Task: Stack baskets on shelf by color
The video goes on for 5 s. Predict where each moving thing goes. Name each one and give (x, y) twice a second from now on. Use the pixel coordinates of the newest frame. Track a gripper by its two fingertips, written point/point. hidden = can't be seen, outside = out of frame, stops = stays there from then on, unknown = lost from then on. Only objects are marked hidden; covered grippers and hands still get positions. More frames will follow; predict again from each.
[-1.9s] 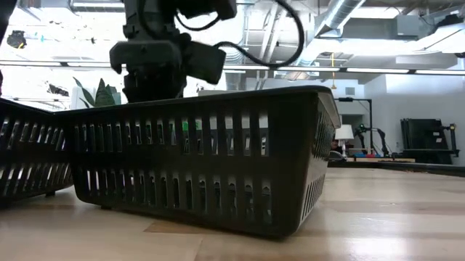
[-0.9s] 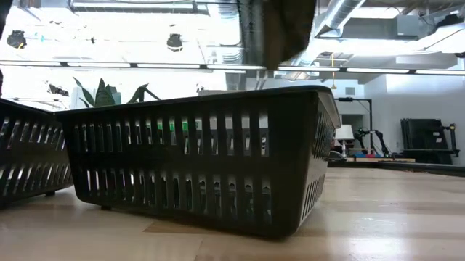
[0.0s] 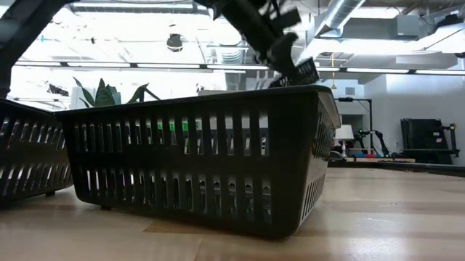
black slotted plastic basket: (200, 159) (200, 159) (200, 159) (200, 159) (200, 159) (200, 159) (200, 159) (200, 159) (217, 159) (232, 159) (231, 159)
black slotted plastic basket: (22, 151) (22, 151) (22, 151) (22, 151) (22, 151) (22, 151) (22, 151) (22, 151) (31, 127) (100, 74) (240, 12)
black slotted plastic basket: (294, 83) (288, 120) (285, 130) (284, 133) stops
robot's left gripper: (298, 76)/(298, 76) (290, 115)/(290, 115) (286, 123)/(288, 124) (288, 106)/(293, 110) (238, 31)/(237, 11) outside outside outside outside outside outside

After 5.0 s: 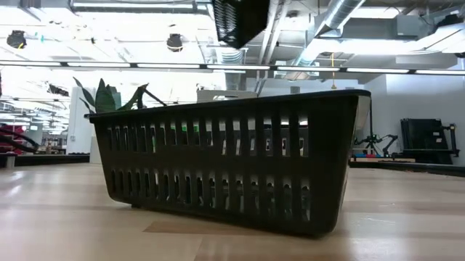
black slotted plastic basket: (240, 12) (265, 45) (277, 66) (280, 83) (280, 92) (279, 95) (278, 96) (281, 95) (286, 99) (284, 126) (281, 133)
robot's left gripper: outside (270, 26)/(270, 26) (276, 58)/(276, 58) (280, 80)/(280, 80) (282, 88)/(282, 88) (281, 92)/(281, 92) (279, 94)/(279, 94) (279, 94)/(279, 94) (289, 91)/(289, 91) (285, 108)/(285, 108) (279, 109)/(279, 109)

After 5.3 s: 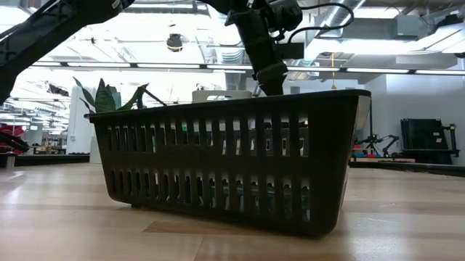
black slotted plastic basket: (231, 159) (231, 159) (231, 159) (231, 159) (231, 159) (231, 159) (231, 159) (234, 159) (240, 158) stops
robot's left gripper: (281, 109)/(282, 110) (280, 71)/(283, 72) outside (157, 35)/(142, 23) (89, 131)/(41, 105) (314, 99)/(324, 82) (292, 114)/(285, 102) (280, 146)/(272, 148) (228, 130)/(228, 134) (200, 56)/(181, 50) (203, 119)/(167, 124)

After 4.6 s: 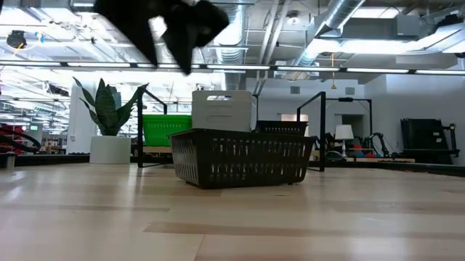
black slotted plastic basket: (241, 158) (241, 158) (230, 153) (260, 97) (293, 51) (284, 84) (280, 94) (280, 98) (282, 101) (283, 106) (283, 112)
robot's left gripper: (191, 72)/(167, 66) (195, 138)/(157, 144) (181, 176)/(177, 177) (273, 72)/(273, 72) (293, 52)/(293, 52) (284, 95)/(284, 95) (276, 103)/(276, 103) (283, 110)/(283, 110) stops
robot's right gripper: outside outside outside outside outside/(459, 6) outside/(460, 10) stops

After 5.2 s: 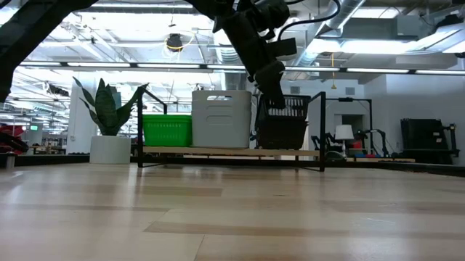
black slotted plastic basket: (283, 114) (282, 115) (282, 120) (281, 127) (281, 132) stops
robot's left gripper: (282, 107)/(283, 108) (281, 106)/(281, 106) (283, 111)/(283, 111) (283, 101)/(287, 103) (299, 7)/(307, 1) outside outside (124, 52)/(123, 30) (111, 13)/outside (108, 28)/(95, 3) (109, 44)/(94, 22)
robot's right gripper: outside/(461, 11) outside/(461, 11) outside/(461, 11) outside/(461, 11) outside outside outside (400, 19)/(391, 33) outside (379, 36)/(373, 46) (371, 58)/(365, 66)

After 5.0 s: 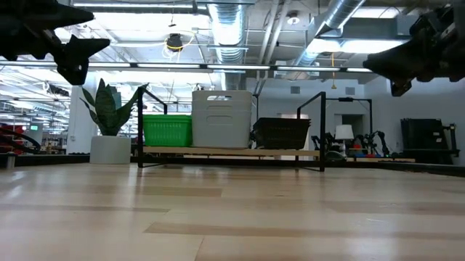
robot's left gripper: (109, 44)/(94, 22) (113, 55)/(103, 35) (115, 59)/(107, 40) stops
robot's right gripper: (371, 58)/(365, 66) (365, 65)/(361, 70) (373, 64)/(367, 70) (365, 79)/(360, 84) stops

